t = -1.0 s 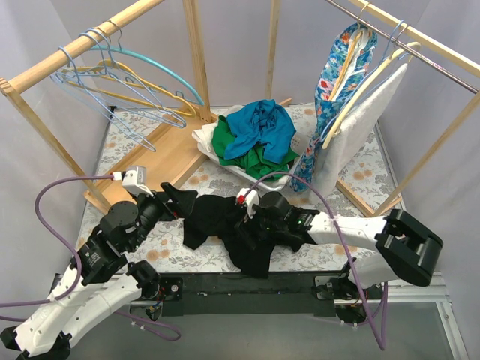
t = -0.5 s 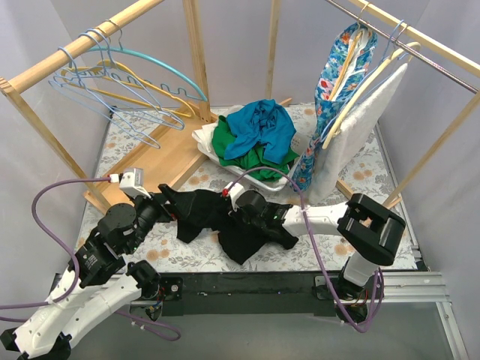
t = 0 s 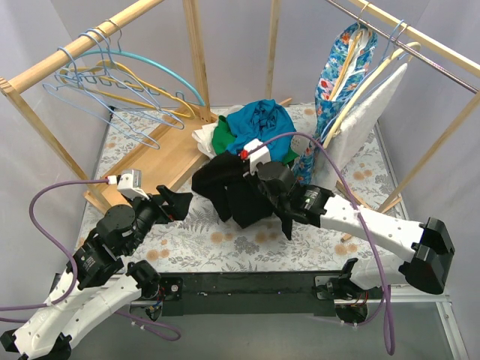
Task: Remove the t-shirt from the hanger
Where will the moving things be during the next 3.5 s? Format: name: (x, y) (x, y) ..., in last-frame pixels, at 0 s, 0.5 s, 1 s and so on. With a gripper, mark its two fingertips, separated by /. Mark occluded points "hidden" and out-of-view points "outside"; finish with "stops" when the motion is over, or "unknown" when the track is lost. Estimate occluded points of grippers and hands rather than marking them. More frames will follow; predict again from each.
black t-shirt: (240, 191) (243, 144) (239, 128) (244, 133) (247, 136) stops
white cloth on hanger: (353, 127) (364, 120) (379, 115) (390, 119) (397, 120) (379, 121) (366, 121) (359, 121)
robot's right gripper: (251, 173)/(255, 171) (260, 115)/(263, 114) (248, 106)/(252, 104) (250, 137)/(253, 136) (248, 141)/(265, 136) (241, 143)/(262, 134) (253, 185)/(274, 172) (277, 208)/(298, 197)

